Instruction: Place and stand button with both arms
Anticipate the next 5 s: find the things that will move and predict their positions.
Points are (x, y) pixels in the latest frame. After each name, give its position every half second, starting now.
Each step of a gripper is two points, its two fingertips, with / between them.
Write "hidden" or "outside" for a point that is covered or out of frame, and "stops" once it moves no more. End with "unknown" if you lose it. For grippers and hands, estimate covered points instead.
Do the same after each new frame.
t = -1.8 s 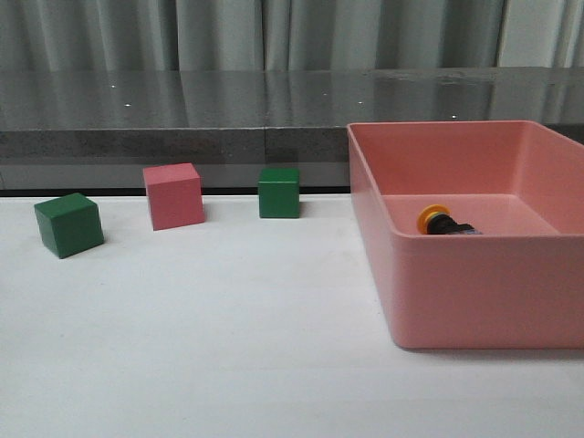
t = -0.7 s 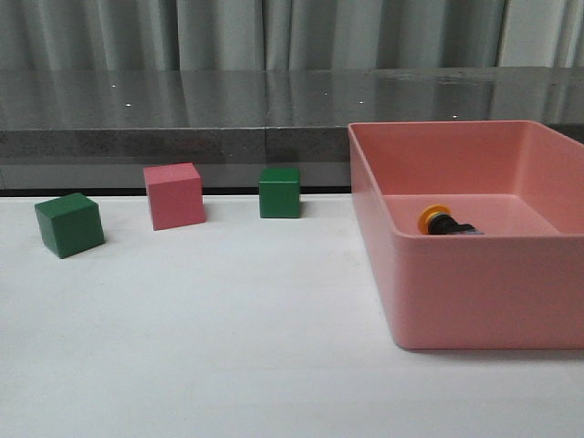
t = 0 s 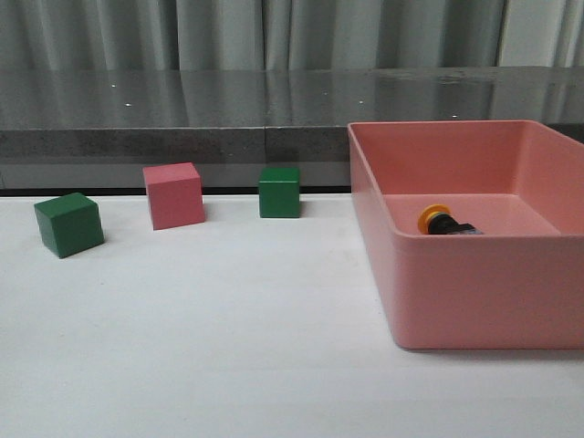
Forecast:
yellow-capped push button: (452, 228) (452, 228) (452, 228) (442, 179) (316, 198) (216, 245) (208, 280) stops
robot's right gripper: outside (462, 136)/(515, 134) (442, 239)/(499, 234) (449, 227)/(481, 225) (295, 110)/(317, 98) (219, 268)/(231, 245) (210, 274)/(227, 242) (328, 44)/(328, 44) outside outside outside

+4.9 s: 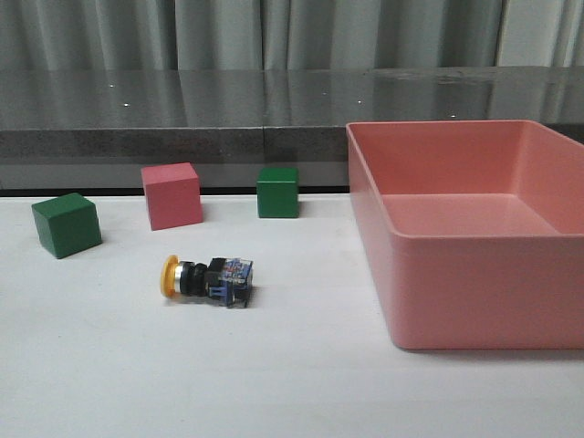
yellow-capped push button: (208, 280) (208, 280) (208, 280) (208, 280) (208, 280) (208, 280) (197, 259) (152, 193) (135, 226) (137, 262) (138, 266)
robot's left gripper: outside outside (101, 140)/(108, 159) (162, 200)/(167, 243) (189, 248)/(195, 294) (215, 264)/(220, 303) (209, 271)/(209, 291) (134, 170)/(126, 186) (133, 217)/(121, 238) (135, 251)/(121, 272) (142, 249)/(120, 287)

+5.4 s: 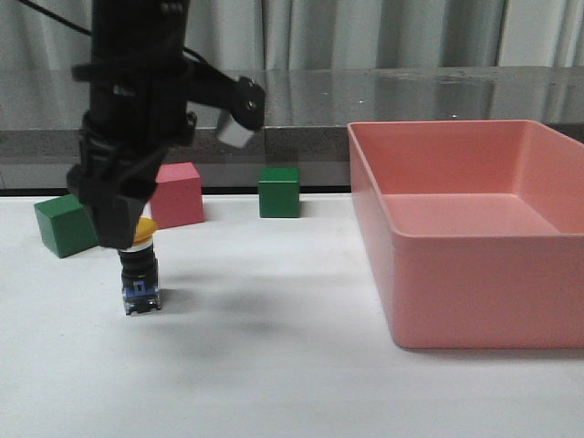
robot's left gripper: (136, 205)/(117, 244) (20, 64)/(22, 69) outside outside outside stops

